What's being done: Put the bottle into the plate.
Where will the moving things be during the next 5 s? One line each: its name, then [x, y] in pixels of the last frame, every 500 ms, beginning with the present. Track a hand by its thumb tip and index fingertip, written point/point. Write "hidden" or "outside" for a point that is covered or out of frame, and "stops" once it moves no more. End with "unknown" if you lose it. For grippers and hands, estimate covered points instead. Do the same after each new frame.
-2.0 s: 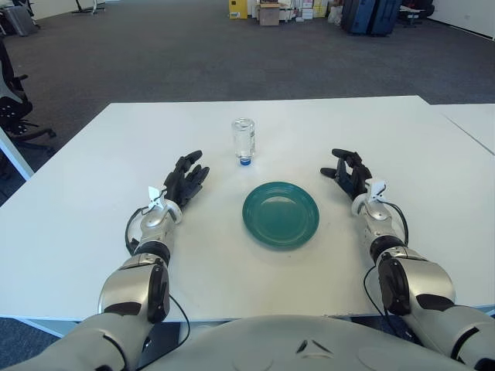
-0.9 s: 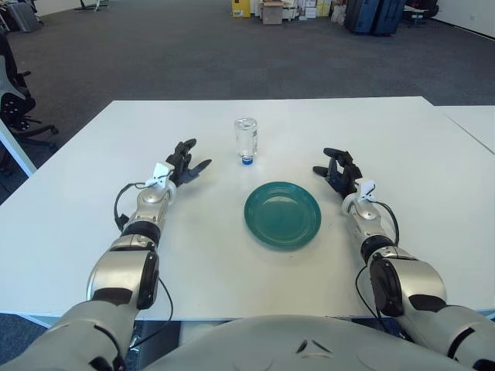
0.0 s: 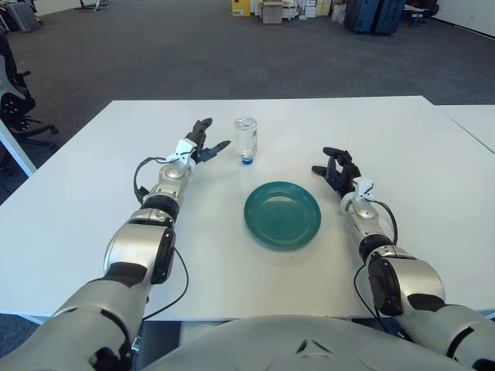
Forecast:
clear plastic bottle with blue cap: [245, 141] [245, 141] [245, 141] [245, 141] [246, 140] [249, 140] [252, 140] [261, 143] [268, 150] [272, 155] [272, 155]
left robot hand: [230, 141]/[211, 120] [246, 143]/[226, 121] [251, 142]/[230, 120] [255, 140]/[234, 118] [259, 136]/[237, 116] [263, 135]/[241, 117] [265, 136]/[244, 120] [264, 136]/[247, 126] [264, 130]/[255, 124] [262, 127]/[260, 123] [258, 129]/[258, 125]

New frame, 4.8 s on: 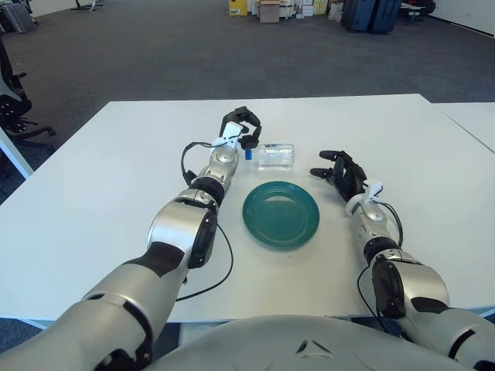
left robot hand: [260, 128]/[259, 124] [256, 130]/[257, 125] [250, 134]/[252, 128] [262, 133]/[260, 107] [275, 138]/[274, 103] [284, 147]/[285, 107] [288, 158]/[285, 120] [282, 170]/[273, 138] [281, 166]/[271, 140] [275, 171]/[266, 142] [267, 177]/[259, 147]
right robot hand: [311, 171]/[320, 154] [311, 171]/[320, 154] [311, 172]/[321, 154] [308, 172]/[318, 154] [307, 172]/[317, 154] [307, 172]/[316, 154] [306, 172]/[316, 154] [307, 172]/[316, 154] [306, 172]/[315, 155] [305, 183]/[313, 166] [306, 189]/[313, 173]

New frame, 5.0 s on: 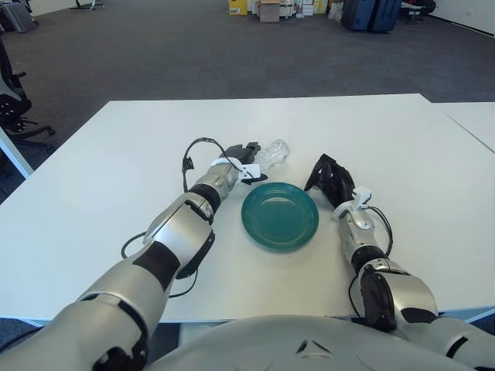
left robot hand: [267, 177]/[259, 147] [260, 176]/[257, 150] [255, 174]/[255, 152] [251, 171]/[253, 154] [245, 166]/[247, 154] [235, 155]/[236, 149] [219, 145]/[220, 139] [217, 164]/[214, 150] [213, 167]/[211, 154] [210, 168]/[208, 155] [207, 168]/[205, 155]
right robot hand: [306, 189]/[313, 173] [306, 189]/[314, 173] [306, 190]/[313, 172] [306, 190]/[311, 171] [310, 190]/[314, 170] [319, 187]/[323, 166] [326, 181]/[331, 160] [329, 180]/[335, 160] [333, 175]/[337, 154] [320, 169]/[320, 143] [308, 163]/[304, 133]

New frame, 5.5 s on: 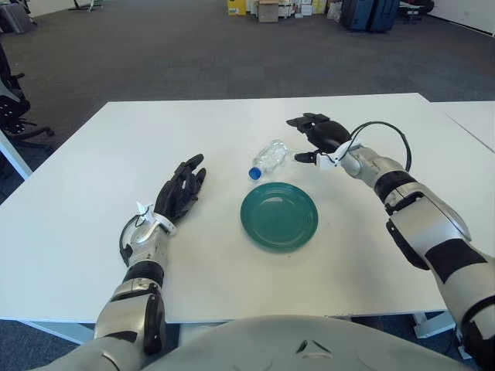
green plate: [280, 216] [280, 216] [280, 216] [280, 216] [280, 216] [280, 216] [280, 216] [280, 216] [281, 216] [281, 216] [291, 209]
left robot hand: [204, 169]/[202, 156] [198, 170]/[199, 158] [192, 169]/[195, 158] [193, 169]/[196, 158] [192, 169]/[195, 158] [193, 171]/[196, 161] [199, 175]/[194, 166] [201, 177]/[194, 167] [202, 179]/[194, 169] stops
right robot hand: [295, 157]/[287, 122] [285, 155]/[276, 118] [277, 158]/[270, 124] [269, 167]/[262, 131] [268, 172]/[262, 135] [265, 182]/[261, 147] [265, 182]/[262, 148] [267, 182]/[262, 149] [268, 183]/[262, 150] [270, 183]/[261, 151] [274, 183]/[260, 152]

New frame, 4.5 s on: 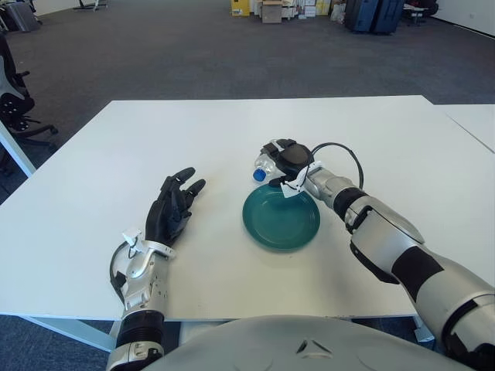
clear plastic bottle with blue cap: [269, 160] [271, 163] [273, 166] [277, 167] [280, 168] [282, 167] [282, 165] [284, 161] [285, 158] [286, 155] [283, 159]
green plate: [281, 216] [291, 209] [302, 202] [310, 203] [316, 204] stops
right robot hand: [270, 183]/[261, 151] [274, 183]/[260, 152] [278, 182]/[259, 153] [283, 181]/[260, 153] [287, 179]/[263, 152] [289, 178]/[266, 152] [290, 175]/[271, 151] [292, 171]/[275, 146] [294, 166]/[278, 142] [295, 164]/[281, 139] [296, 155]/[288, 133]

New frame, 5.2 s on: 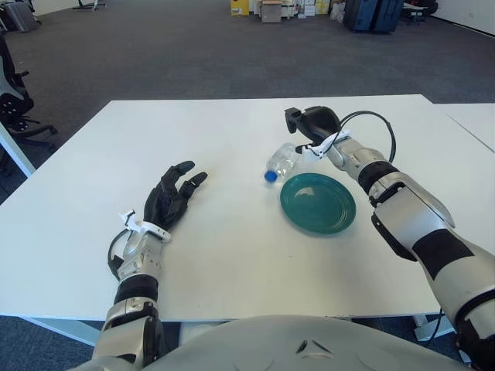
green plate: [317, 203] [317, 203] [317, 203] [317, 203] [317, 203] [317, 203] [318, 203] [321, 201] [325, 199] stops
left robot hand: [206, 174]/[193, 163] [207, 172]/[196, 160] [209, 170]/[197, 159] [209, 170]/[197, 158] [208, 171]/[197, 159] [208, 172]/[196, 161] [206, 175]/[193, 165] [204, 180]/[189, 170] [202, 184]/[185, 174] [200, 186]/[183, 176] [199, 188]/[182, 176]
right robot hand: [297, 149]/[292, 131] [302, 143]/[298, 125] [305, 139]/[301, 122] [306, 139]/[302, 124] [296, 151]/[285, 120] [288, 160]/[272, 121] [283, 170]/[266, 131] [280, 184]/[263, 146] [276, 191]/[262, 154] stops

